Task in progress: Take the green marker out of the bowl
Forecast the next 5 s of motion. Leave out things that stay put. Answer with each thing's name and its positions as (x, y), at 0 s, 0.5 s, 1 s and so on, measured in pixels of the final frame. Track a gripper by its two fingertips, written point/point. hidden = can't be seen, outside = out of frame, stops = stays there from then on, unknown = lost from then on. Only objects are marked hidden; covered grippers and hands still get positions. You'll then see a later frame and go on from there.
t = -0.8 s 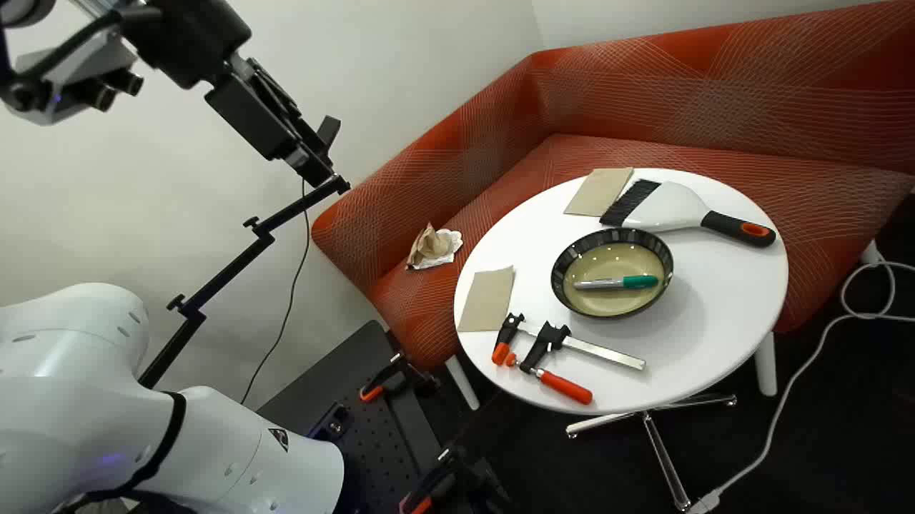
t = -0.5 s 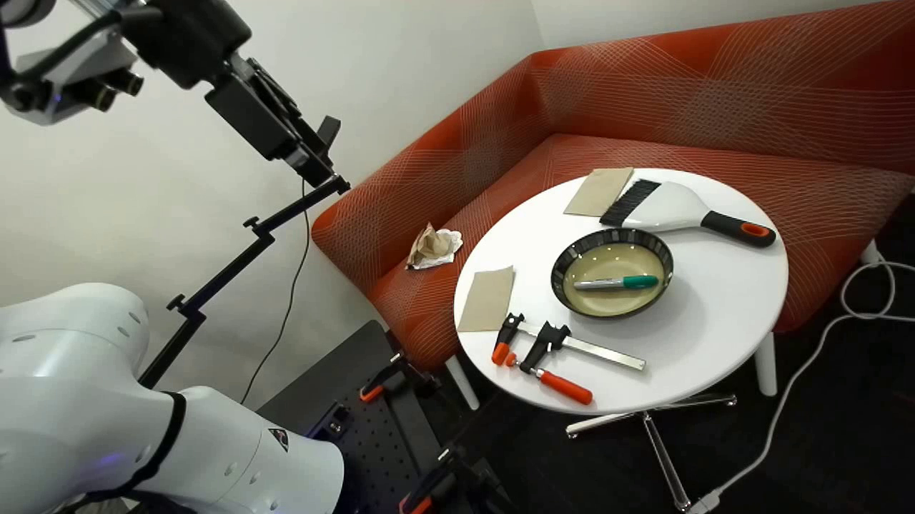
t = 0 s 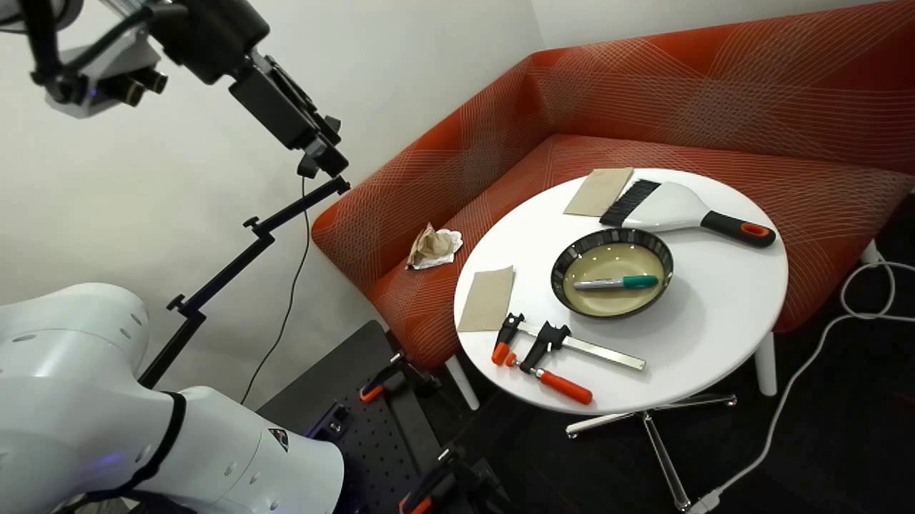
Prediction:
gripper: (343, 167)/(336, 144) (429, 165)/(424, 138) (509, 205)/(508, 173) (554, 221)/(551, 189) (556, 219)/(553, 188) (572, 237)/(568, 204) (597, 263)/(592, 227) (611, 286)/(607, 249) (619, 298)/(616, 261) (624, 300)/(621, 275) (623, 286)/(621, 277)

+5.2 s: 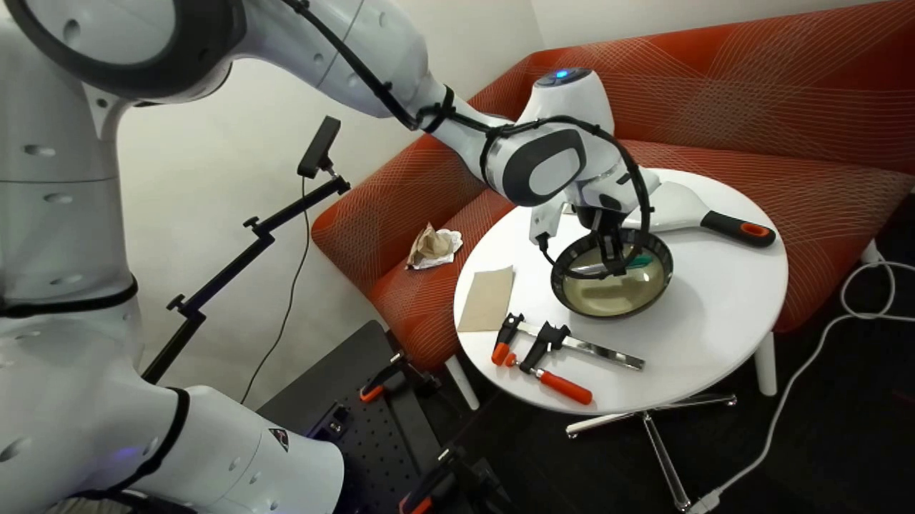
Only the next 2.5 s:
green-capped marker: (610, 266) (575, 255) (540, 244) (506, 235) (490, 243) (490, 252)
gripper: (622, 274)/(620, 265) (597, 223)/(594, 215) (552, 217)/(548, 211) (517, 237)/(513, 233) (500, 243)/(495, 241) (500, 248)/(489, 244)

